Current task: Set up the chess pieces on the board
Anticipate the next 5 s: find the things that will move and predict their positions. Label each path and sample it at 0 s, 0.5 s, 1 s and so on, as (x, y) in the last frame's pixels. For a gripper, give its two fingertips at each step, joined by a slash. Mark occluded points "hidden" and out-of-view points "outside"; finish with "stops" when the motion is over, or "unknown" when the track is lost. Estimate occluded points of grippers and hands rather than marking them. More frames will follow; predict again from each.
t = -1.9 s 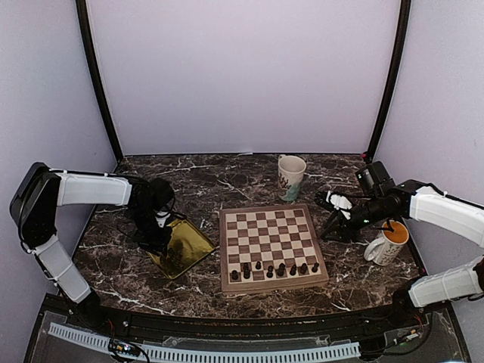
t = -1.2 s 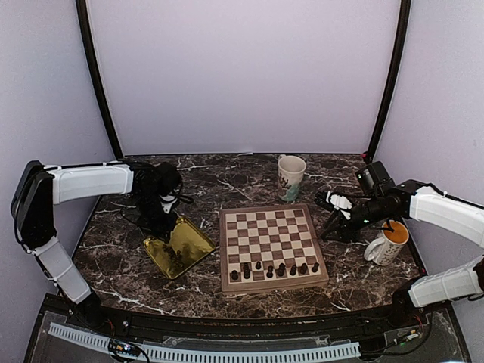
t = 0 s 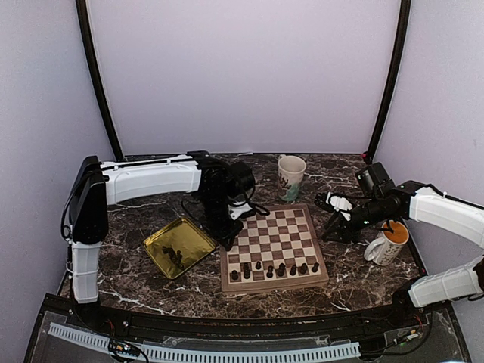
dark chess pawn: (228, 247) (232, 259) (233, 263) stops
dark chess bishop: (172, 253) (172, 253) (172, 253) (172, 253) (172, 253) (172, 253) (172, 253) (172, 247) (175, 241) (200, 220) (242, 228)
dark chess pawn: (166, 248) (166, 248) (166, 248) (166, 248) hidden hidden hidden hidden hidden (176, 221) (176, 221)
dark chess pawn: (175, 259) (175, 259) (175, 259) (175, 259) (175, 259) (175, 259) (174, 258) (173, 256) (176, 246) stops
dark chess pawn: (179, 264) (179, 264) (179, 264) (179, 264) (179, 264) (179, 264) (179, 264) (174, 261) (178, 253) stops
robot's left gripper: (227, 247)/(230, 249) (231, 259)/(234, 261) (232, 264)/(235, 267) (232, 258)/(239, 264) (201, 230)/(210, 236) (162, 248)/(172, 253) (166, 250)/(172, 253) (168, 247)/(171, 249) (172, 234)/(175, 236) (193, 220)/(196, 222) (247, 221)/(249, 224)

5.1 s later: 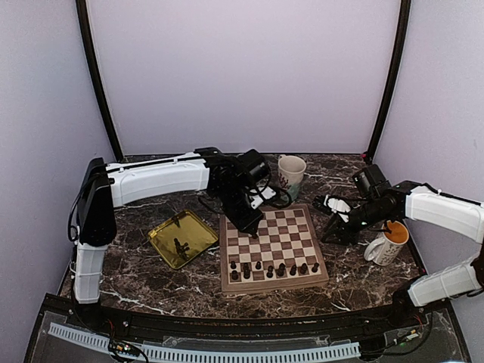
dark chess bishop: (254, 234) (249, 244) (249, 244) (249, 244) (249, 244) (249, 244) (250, 243) (256, 262) (258, 271) stops
robot's left gripper: (251, 229)/(253, 232) (247, 236)/(253, 242) (232, 191)/(242, 198) (189, 173)/(200, 176) (186, 161)/(198, 163) (186, 161)/(198, 164) (187, 161)/(198, 164) (187, 162)/(199, 165) (188, 164)/(199, 167) stops
robot's right gripper: (322, 240)/(325, 231) (322, 240)/(325, 231) (304, 218)/(305, 207) (266, 235)/(266, 225) (250, 244)/(250, 234) (248, 246)/(248, 241) (249, 239)/(249, 236) (255, 262)/(255, 260) (256, 271)/(256, 269) stops

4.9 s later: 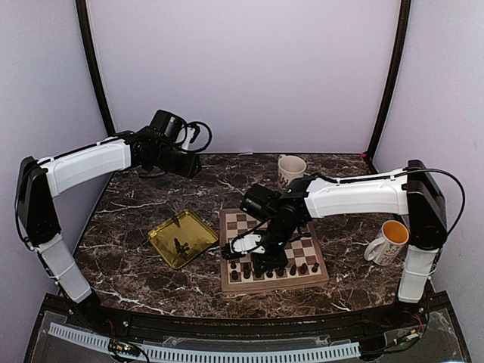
dark chess pawn: (176, 221) (176, 221) (176, 221) (176, 221) (176, 221) (175, 222) (173, 222) (174, 222) (175, 222) (200, 216) (238, 205)
robot's left gripper: (188, 166)/(200, 169) (183, 167)/(195, 170) (170, 194)/(180, 197) (166, 218)/(174, 221) (171, 215)/(178, 218) (176, 217)/(177, 217) (171, 215)/(178, 217) (171, 218)/(177, 220) (173, 221)/(178, 223) (190, 218)/(193, 220) (238, 201)/(241, 203)
robot's right gripper: (257, 274)/(256, 268) (258, 267)/(256, 258) (287, 237)/(287, 229) (299, 228)/(300, 219) (299, 228)/(300, 219) (298, 229)/(299, 221) (298, 230)/(299, 221) (298, 231)/(299, 223) (298, 232)/(299, 223) (298, 232)/(299, 224) (309, 218)/(311, 210)

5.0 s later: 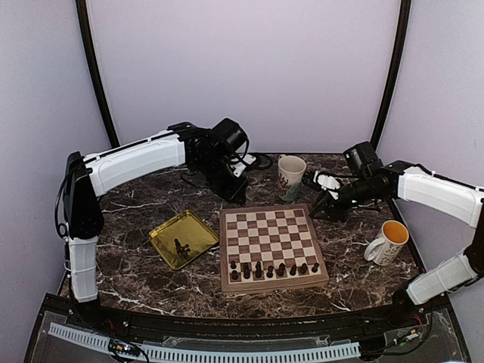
dark chess pawn: (241, 203) (263, 248) (269, 258) (268, 260) stops
robot's left gripper: (241, 202)/(244, 204) (263, 244)/(264, 247) (269, 254)/(270, 258) (268, 258)/(269, 261) (268, 260)/(269, 263) (268, 261)/(270, 267) (268, 249)/(272, 259) (208, 210)/(215, 217) (167, 227)/(176, 229) (174, 236)/(182, 237) (175, 240)/(179, 241)
robot's right gripper: (311, 216)/(313, 207) (337, 206)/(344, 197) (335, 206)/(341, 198) (333, 208)/(339, 200) (333, 208)/(339, 200) (332, 209)/(339, 201) (332, 209)/(338, 202) (331, 211)/(337, 203) (330, 214)/(336, 206) stops

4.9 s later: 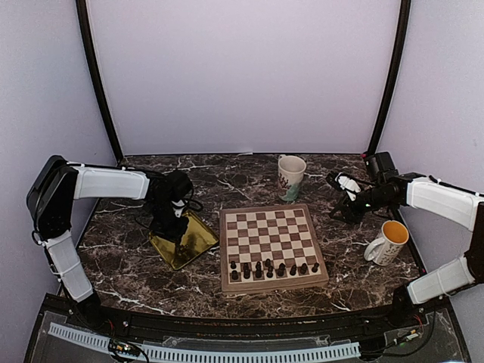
dark chess pawn: (177, 243) (192, 226) (236, 219) (244, 239) (248, 252) (248, 252) (248, 252) (248, 252) (248, 252) (250, 251) (273, 251)
robot's left gripper: (175, 241)/(179, 241) (183, 222)/(187, 223) (243, 221)/(246, 223) (248, 243)/(250, 246) (247, 248)/(252, 255) (236, 204)/(245, 214) (172, 185)/(185, 186) (165, 167)/(177, 167) stops
robot's right gripper: (330, 215)/(336, 207) (330, 215)/(336, 208) (330, 215)/(336, 208) (330, 215)/(336, 207) (330, 215)/(336, 208) (315, 205)/(319, 195) (270, 236)/(270, 225) (250, 253)/(250, 241) (246, 254)/(246, 247) (248, 249)/(248, 246) (278, 243)/(278, 241)

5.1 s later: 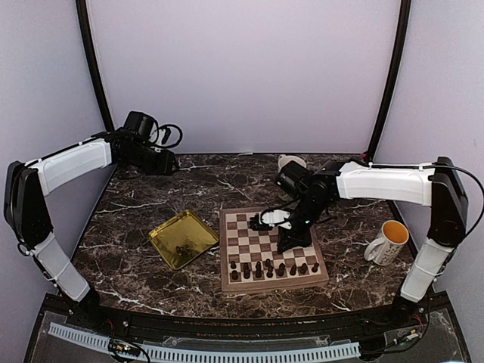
dark chess pawn: (280, 251) (279, 259) stops
dark chess pawn: (180, 250) (180, 250) (180, 250) (180, 250) (180, 250) (180, 250) (180, 250) (180, 250) (180, 250) (183, 247) (186, 237)
robot's left gripper: (167, 169)/(179, 169) (167, 171)/(179, 170) (168, 171)/(180, 170) (168, 171)/(180, 171) (172, 196)/(182, 197) (170, 238)/(178, 241) (172, 244)/(180, 247) (174, 246)/(180, 248) (177, 246)/(180, 247) (181, 245)/(184, 246) (183, 233)/(186, 234)
robot's right gripper: (280, 250)/(279, 248) (278, 261)/(278, 258) (279, 262)/(278, 259) (279, 264)/(278, 257) (292, 232)/(293, 225) (301, 226)/(303, 219) stops

